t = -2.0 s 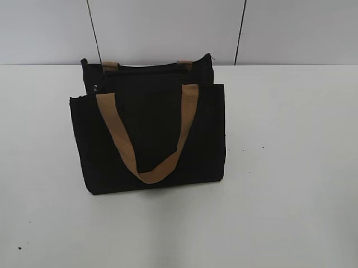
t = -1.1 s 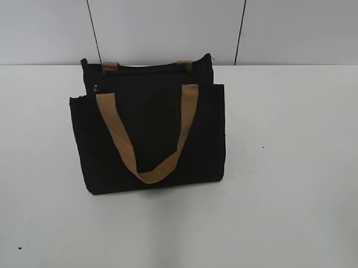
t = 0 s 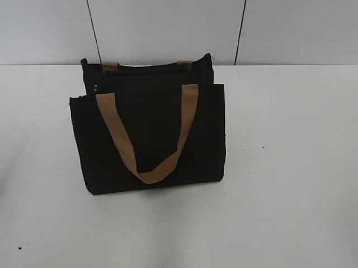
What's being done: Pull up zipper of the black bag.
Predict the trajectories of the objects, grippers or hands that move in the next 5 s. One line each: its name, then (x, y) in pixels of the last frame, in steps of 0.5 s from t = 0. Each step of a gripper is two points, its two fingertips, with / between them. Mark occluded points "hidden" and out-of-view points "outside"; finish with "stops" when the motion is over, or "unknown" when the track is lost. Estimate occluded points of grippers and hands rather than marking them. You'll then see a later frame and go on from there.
metal zipper pull: (95, 88) (95, 88) (95, 88) (95, 88) (94, 86) (91, 82) (88, 78) (88, 75) stops
robot's left gripper: outside (44, 116)/(58, 121) (89, 126)/(98, 134) (104, 124)/(106, 126) (86, 102)/(87, 103) (68, 68)/(69, 68) (61, 45)/(62, 46) (69, 43)/(70, 44) (66, 32)/(67, 33) stops
robot's right gripper: outside outside outside outside outside outside outside outside (251, 67)/(287, 65) (99, 61)/(129, 61) (77, 82)/(99, 84)

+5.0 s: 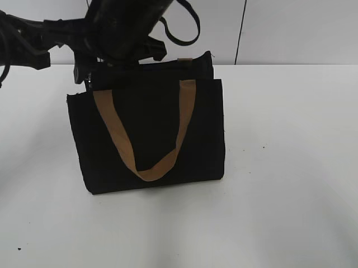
metal zipper pull: (88, 74) hidden hidden hidden hidden hidden (97, 58) (103, 66) (122, 70) (145, 76) (157, 67)
robot's left gripper: (67, 30)/(68, 31) (67, 29)/(69, 30) (67, 30)/(69, 30) (66, 35)/(67, 36) (67, 41)/(69, 42) (70, 42)/(72, 42) (64, 34)/(66, 35) (53, 34)/(55, 35) (48, 39)/(49, 40) (46, 59)/(47, 60) (46, 58)/(47, 59)
robot's right gripper: (77, 82)/(99, 84) (78, 89)/(93, 91) (85, 89)/(90, 90) (78, 73)/(83, 74) (84, 85)/(89, 86) (100, 72)/(104, 73) (99, 82)/(102, 83) (110, 89)/(113, 89) (132, 93)/(134, 92) (168, 91)/(168, 91) (182, 75)/(182, 75)

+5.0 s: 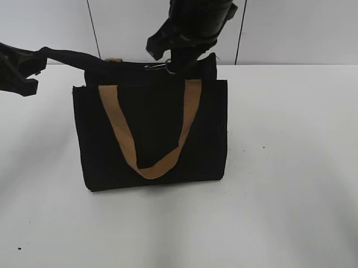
metal zipper pull: (157, 67) (165, 62) (190, 69) (191, 70) (189, 77) stops
robot's left gripper: (46, 58)/(47, 59) (46, 57)/(48, 57) (40, 61)/(42, 61) (31, 59)/(42, 63) (7, 126)/(38, 131) (1, 195)/(28, 205) outside outside stops
robot's right gripper: (182, 75)/(182, 75) (190, 67)/(190, 67) (212, 78)/(212, 78) (214, 71)/(222, 67) (209, 69)/(234, 56) (254, 8)/outside outside outside stops

